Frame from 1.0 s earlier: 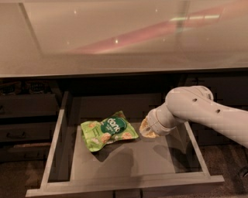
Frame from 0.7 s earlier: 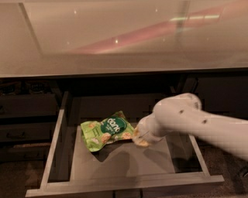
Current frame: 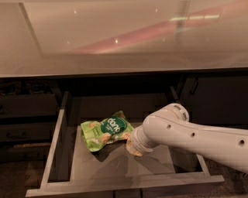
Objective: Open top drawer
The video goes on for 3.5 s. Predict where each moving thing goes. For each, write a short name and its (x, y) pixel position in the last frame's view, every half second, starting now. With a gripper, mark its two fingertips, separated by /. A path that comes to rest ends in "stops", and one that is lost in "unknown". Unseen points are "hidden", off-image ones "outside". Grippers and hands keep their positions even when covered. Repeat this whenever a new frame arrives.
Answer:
gray drawer: (122, 144) (122, 144) (122, 144) (122, 144) (122, 144) (123, 151) (123, 155) (123, 155)
green chip bag: (108, 131) (108, 131) (108, 131) (108, 131) (108, 131) (108, 139) (108, 142) (108, 142)
robot gripper: (127, 148)/(131, 152) (127, 147)/(131, 152) (121, 139)/(139, 161) (116, 134)/(147, 171) (115, 142)/(148, 176) (116, 149)/(151, 188) (117, 155)/(155, 195) (123, 136)/(158, 179)

